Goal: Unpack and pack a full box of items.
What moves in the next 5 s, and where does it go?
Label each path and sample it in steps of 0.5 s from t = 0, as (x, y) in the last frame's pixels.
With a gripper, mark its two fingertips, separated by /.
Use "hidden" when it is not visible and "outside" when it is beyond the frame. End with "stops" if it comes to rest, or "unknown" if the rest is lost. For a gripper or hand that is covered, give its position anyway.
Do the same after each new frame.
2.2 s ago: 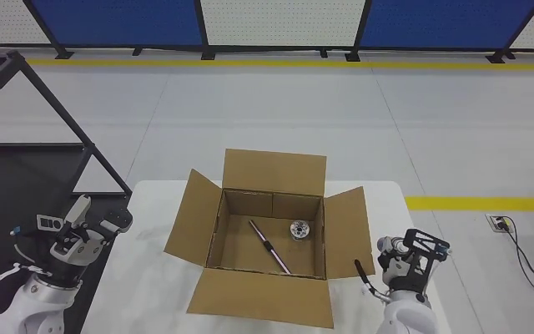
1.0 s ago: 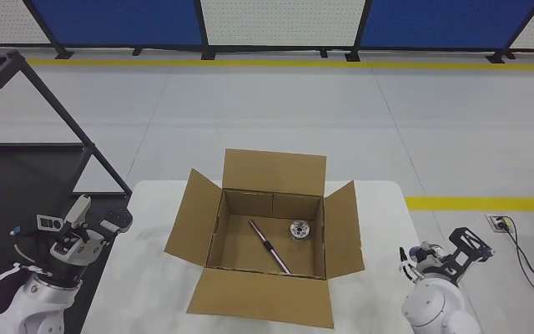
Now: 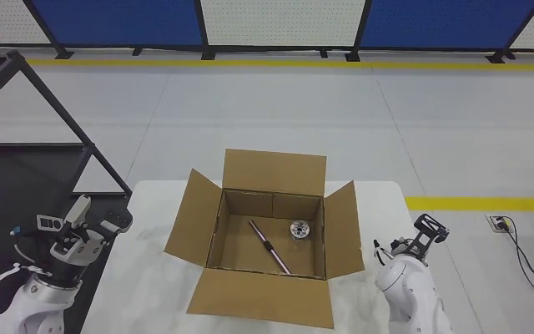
robot's left gripper: (126, 211)/(81, 197) (126, 211)/(81, 197) (126, 211)/(81, 197) (126, 211)/(81, 197) (126, 211)/(81, 197) (126, 211)/(81, 197) (134, 215)/(95, 201) (129, 226)/(92, 214) stops
robot's right gripper: (402, 238)/(417, 250) (401, 239)/(416, 250) (396, 237)/(419, 254) (403, 221)/(446, 260) (391, 213)/(443, 241) (382, 215)/(436, 239) (322, 212)/(392, 204) (260, 215)/(317, 194) (259, 217)/(315, 196) (255, 234)/(303, 213) (261, 237)/(307, 219)

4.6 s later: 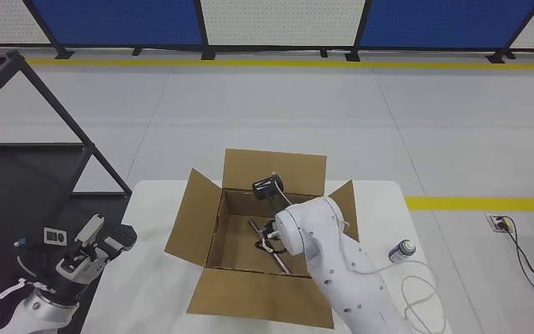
robot's right gripper: (256, 234)/(303, 215) (261, 237)/(307, 219) (263, 239)/(307, 226) (264, 233)/(309, 226) (265, 235)/(309, 225) (259, 229)/(302, 218) (258, 239)/(297, 220) (258, 243)/(295, 220) (269, 242)/(303, 214) (273, 243)/(307, 215) (272, 246)/(305, 218)

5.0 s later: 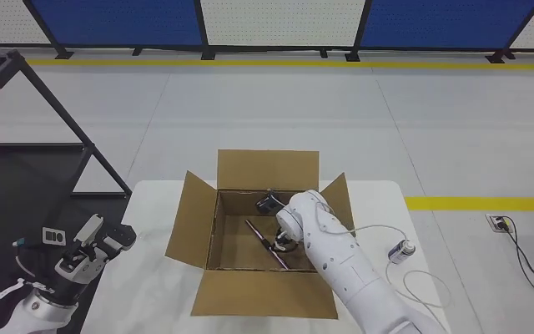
open cardboard box: (263, 235) (252, 240) (253, 239) (254, 239) (254, 237) stops
round metal flanged part: hidden hidden hidden (283, 229) (280, 227) (278, 224) (275, 222) (274, 234) (270, 229) (355, 225) (382, 260)
metal rod with black band: (267, 245) (256, 250) (256, 250) (256, 250) (255, 249) stops
robot's right gripper: (272, 246)/(305, 218) (262, 254)/(289, 220) (262, 244)/(293, 214) (263, 244)/(296, 217) (271, 234)/(287, 223) (269, 230)/(284, 219) (268, 230)/(283, 217) (268, 242)/(284, 225) (265, 239)/(281, 220) (343, 240)/(364, 221) (373, 267)/(392, 260)

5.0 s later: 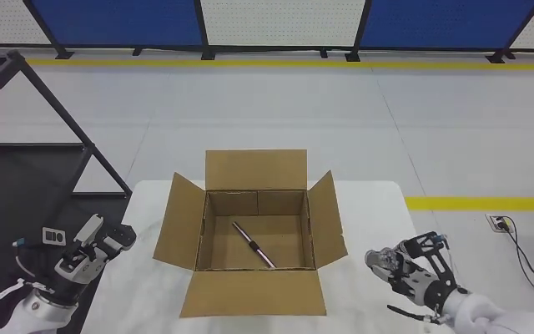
round metal flanged part: (382, 260) (378, 268) (375, 268) (374, 269) (373, 271) (372, 271) (371, 271) (371, 271) hidden hidden (371, 271)
robot's left gripper: (130, 229)/(95, 217) (130, 229)/(95, 217) (130, 229)/(95, 217) (130, 229)/(95, 217) (130, 229)/(95, 217) (130, 229)/(95, 217) (130, 229)/(95, 217) (130, 229)/(95, 217) (135, 229)/(103, 216) (121, 234)/(87, 219) (119, 235)/(84, 220)
robot's right gripper: (373, 267)/(392, 260) (370, 272)/(388, 269) (367, 272)/(386, 269) (367, 272)/(386, 268) (367, 273)/(386, 269) (360, 275)/(395, 268) (366, 248)/(418, 229) (335, 232)/(388, 200) (299, 235)/(348, 192) (241, 224)/(280, 182) (234, 233)/(274, 198)

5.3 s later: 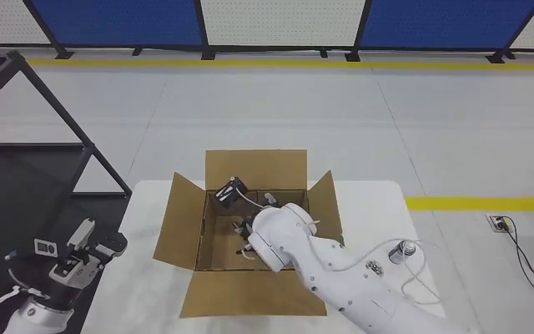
open cardboard box: (254, 234) (254, 234) (254, 234) (254, 234) (254, 234) (254, 234) (253, 231) (251, 227) (249, 223) stops
metal rod with black band: (254, 245) (254, 245) (254, 245) (254, 245) (254, 245) (254, 245) (255, 239) (253, 225) (251, 210) (247, 207) (254, 217)
robot's left gripper: (121, 236)/(87, 221) (124, 237)/(91, 219) (124, 237)/(90, 219) (121, 238)/(85, 221) (120, 239)/(84, 222) (118, 239)/(80, 222) (120, 238)/(84, 221) (124, 235)/(89, 218) (127, 234)/(94, 217) (129, 235)/(97, 218) (137, 238)/(107, 222)
robot's right gripper: (234, 233)/(273, 198) (229, 251)/(264, 218) (236, 253)/(261, 232) (245, 252)/(262, 239) (247, 250)/(259, 241) (250, 252)/(259, 246) (252, 238)/(254, 237) (248, 222)/(249, 221) (245, 206)/(246, 205) (251, 216)/(253, 215) (252, 218)/(253, 217)

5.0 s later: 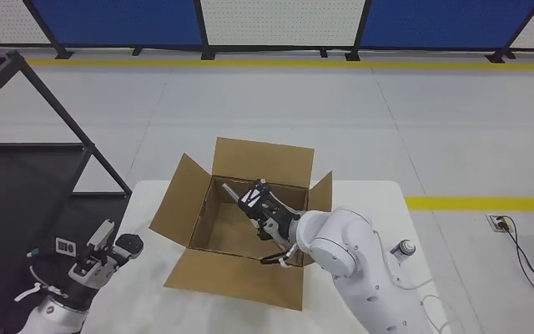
metal rod with black band: (254, 217) (295, 194) (368, 233) (398, 282) (405, 295) (410, 299) (415, 302) (415, 296) (414, 288) stops
robot's left gripper: (137, 238)/(107, 222) (146, 243)/(118, 224) (164, 238)/(142, 219) (167, 239)/(146, 218) (156, 240)/(128, 220) (162, 237)/(136, 215) (161, 236)/(135, 215) (156, 236)/(129, 214) (152, 235)/(123, 215) stops
robot's right gripper: (252, 218)/(253, 217) (294, 199)/(296, 197) (401, 246)/(403, 245) (400, 292)/(401, 292) (399, 296)/(401, 296) (411, 306)/(413, 307) (414, 303)/(416, 304) (413, 294)/(415, 295) (413, 284)/(415, 285) (406, 278)/(420, 284) (411, 274)/(432, 284)

